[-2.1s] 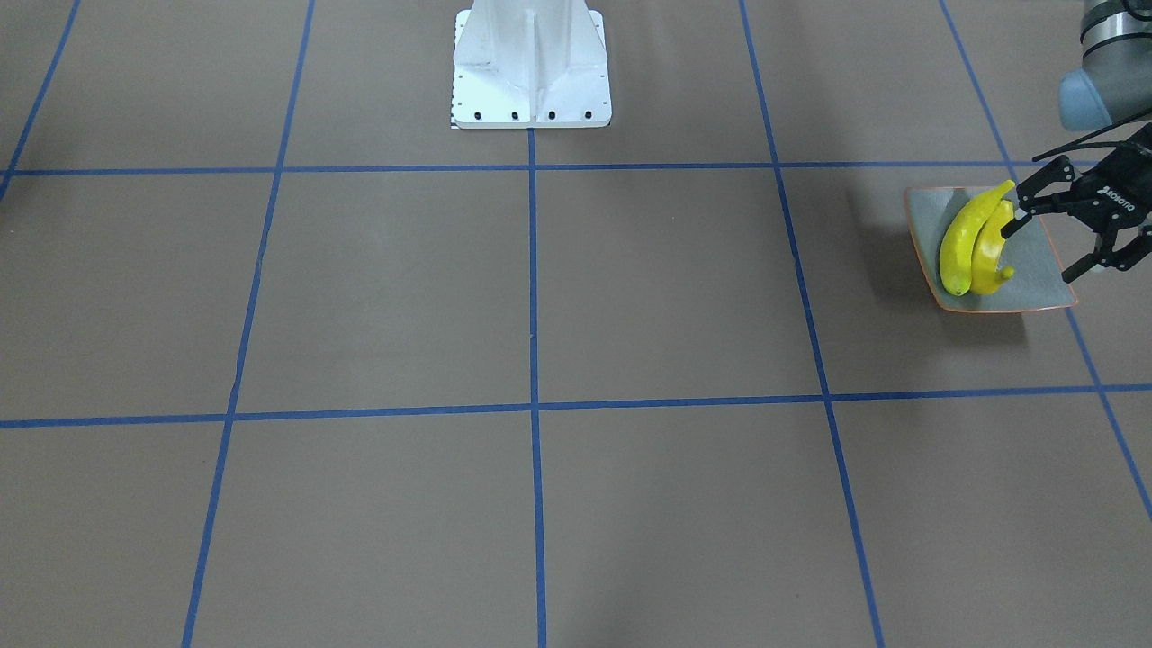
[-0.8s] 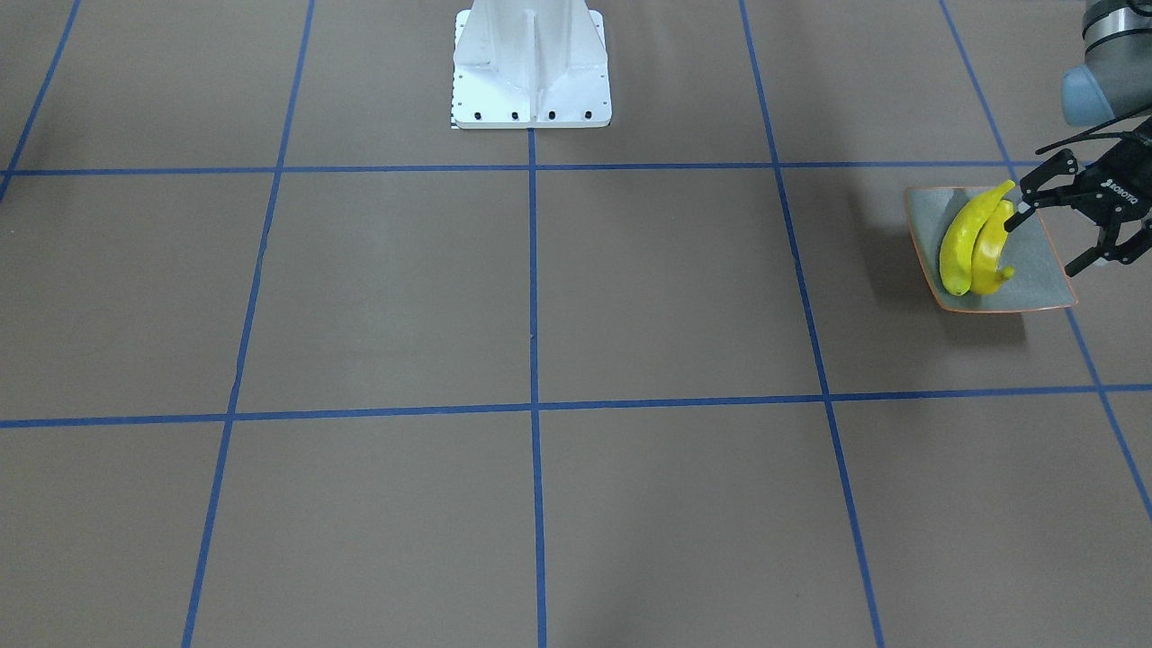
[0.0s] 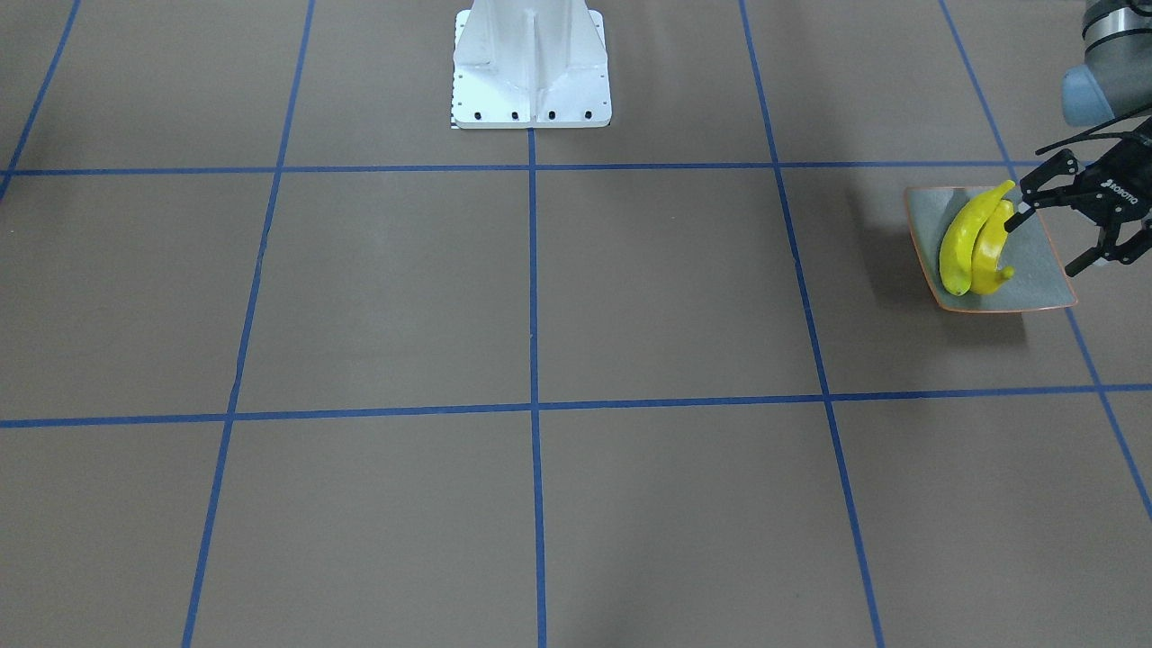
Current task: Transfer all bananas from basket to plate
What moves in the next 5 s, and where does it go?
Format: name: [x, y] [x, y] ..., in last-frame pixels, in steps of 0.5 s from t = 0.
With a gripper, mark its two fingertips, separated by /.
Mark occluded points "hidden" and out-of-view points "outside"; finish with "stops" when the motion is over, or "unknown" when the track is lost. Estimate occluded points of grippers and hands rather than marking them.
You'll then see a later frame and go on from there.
long yellow banana: hidden hidden hidden hidden hidden [106, 382] [321, 329] [455, 283] [556, 247] [569, 235] [634, 239]
robot's left gripper: [1064, 272]/[1007, 232] [1063, 272]/[1006, 232] [1061, 277]/[1004, 237] [1049, 297]/[991, 255] [985, 316]/[929, 268] [796, 298]/[748, 241] [716, 270]/[669, 205] [663, 241]/[617, 172] [619, 215]/[575, 146] [602, 200]/[566, 142] [588, 189]/[571, 162]
robot's right gripper: outside outside outside outside outside [122, 416]/[103, 410] [367, 323]/[344, 326] [531, 271]/[506, 277] [587, 238]/[560, 245] [597, 224]/[569, 232] [602, 223]/[568, 233]

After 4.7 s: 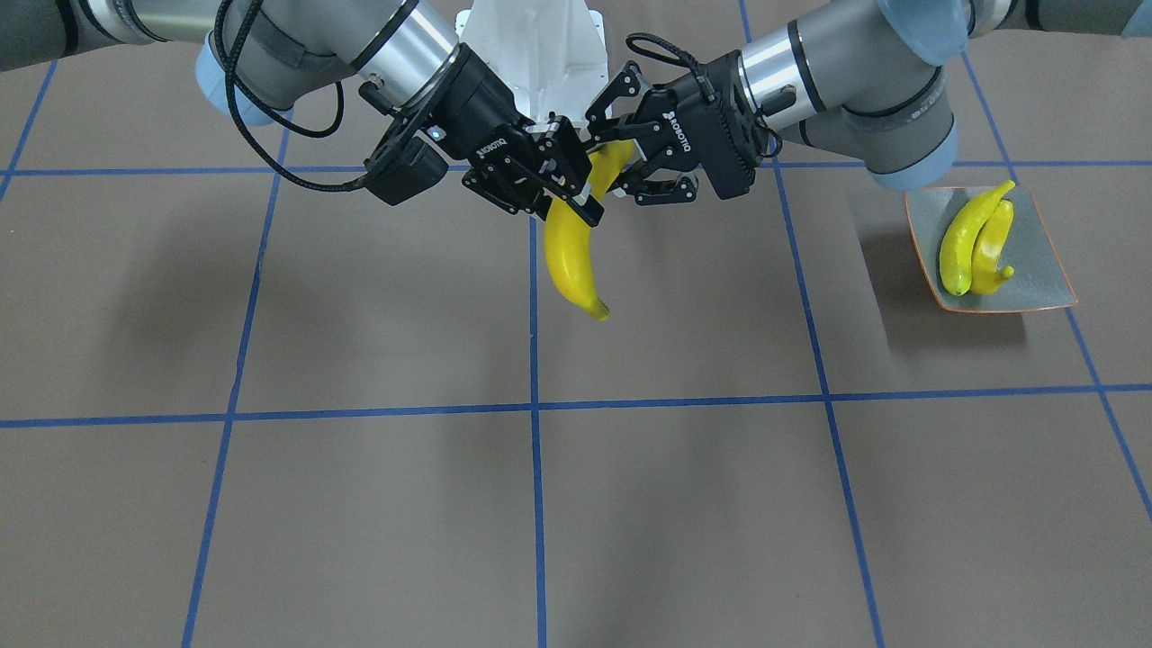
long yellow banana: [574, 230] [670, 245] [765, 259] [861, 273] [977, 260] [1090, 247] [1077, 254] [1048, 255] [1008, 247] stops
robot's left gripper: [593, 195]/[567, 152] [591, 189]/[573, 162] [660, 209]/[642, 186] [833, 240]/[815, 223] [980, 221]/[960, 208] [1075, 225]/[1050, 215] [1091, 239]/[1065, 229] [1059, 240]/[1034, 229] [1066, 259]/[1013, 231] [1076, 299]/[1013, 260] [1094, 307]/[1029, 262]
robot's right gripper: [598, 223]/[571, 232] [601, 216]/[557, 231] [521, 236]/[457, 251] [353, 322]/[284, 319] [215, 351]/[140, 346] [194, 354]/[118, 349] [188, 354]/[112, 349] [185, 355]/[110, 349] [165, 358]/[87, 354] [34, 362]/outside outside

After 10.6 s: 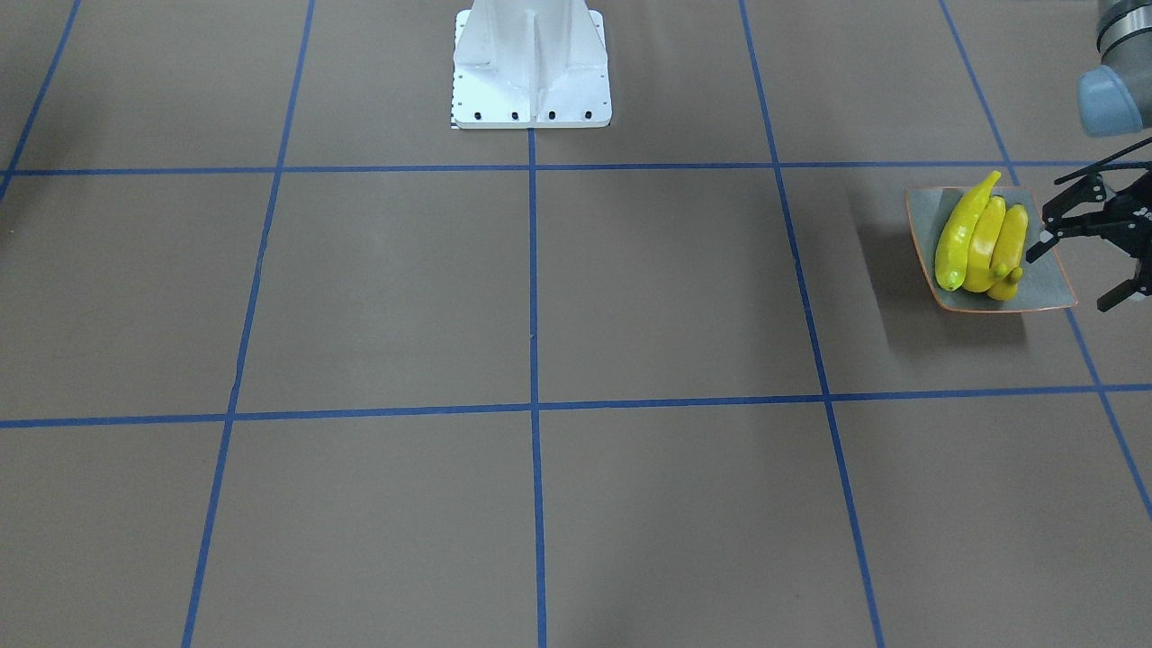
curved yellow banana: hidden hidden hidden hidden hidden hidden hidden hidden hidden [265, 356] [329, 325]
robot's left gripper: [1095, 305]/[1029, 261] [1095, 306]/[1029, 262] [1095, 308]/[1029, 263] [1094, 309]/[1028, 264] [1094, 309]/[1027, 265] [1089, 317]/[1021, 272] [1026, 337]/[959, 289] [856, 334]/[794, 280] [750, 330]/[690, 272] [629, 313]/[586, 253] [529, 250]/[493, 171]
robot's right gripper: outside outside outside outside outside outside outside outside [119, 352]/[89, 358] [226, 324]/[198, 331] [292, 288]/[266, 296]

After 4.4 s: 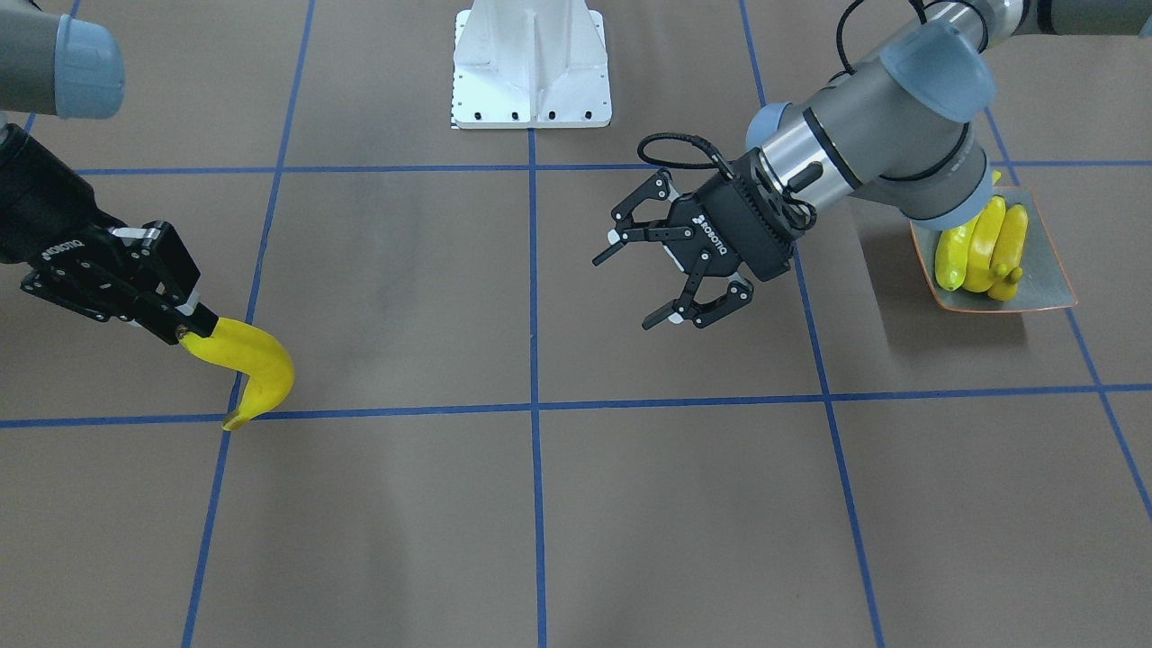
curved yellow banana: [254, 362] [318, 330] [368, 304] [392, 289] [415, 274] [437, 264] [450, 257] [459, 252] [467, 243] [468, 222] [469, 201]
robot's left gripper: [645, 321]/[598, 260] [546, 263]/[508, 187] [486, 225]/[456, 143] [489, 252]/[455, 170] [498, 266]/[457, 183] [512, 282]/[469, 202] [508, 277]/[467, 200] [502, 273]/[462, 195] [499, 271]/[461, 194] [492, 262]/[455, 186] [471, 242]/[444, 182]
robot's right gripper: [214, 330]/[186, 336] [282, 292]/[256, 300] [345, 263]/[319, 269] [371, 243]/[346, 249] [387, 235]/[362, 240] [412, 217]/[388, 223] [429, 206]/[405, 212] [439, 196]/[414, 204] [445, 183]/[421, 192] [452, 178]/[427, 187] [457, 173]/[432, 183]

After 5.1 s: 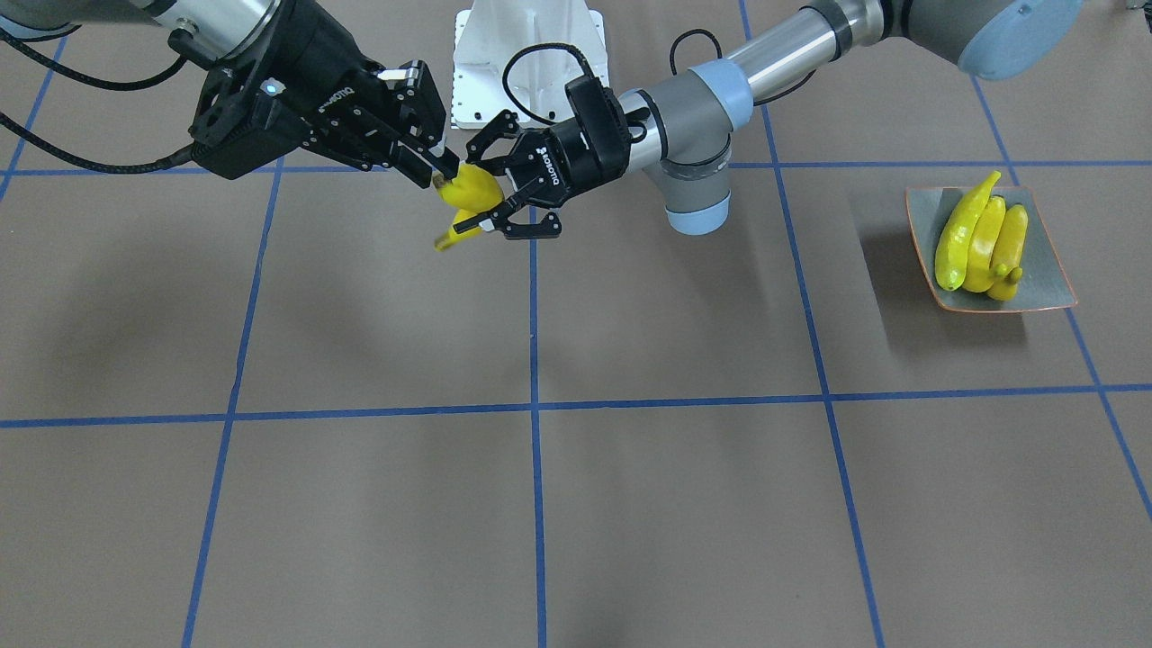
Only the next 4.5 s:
curved yellow banana: [470, 196] [515, 203] [560, 211] [663, 206] [822, 189] [954, 197] [1068, 223] [1086, 230] [1053, 227] [1026, 225]
robot's left gripper: [462, 233]/[441, 186] [459, 225]/[445, 193] [516, 239]/[501, 210] [620, 227]/[603, 200] [773, 202]/[751, 179] [987, 203]/[964, 183] [1078, 249]/[1049, 228] [1103, 261]/[1074, 243] [1028, 252]/[1008, 232] [1030, 256]/[1013, 237]
robot's right gripper: [457, 173]/[433, 182] [459, 163]/[410, 184] [360, 204]/[290, 227] [176, 299]/[106, 308] [58, 356]/outside outside outside stops

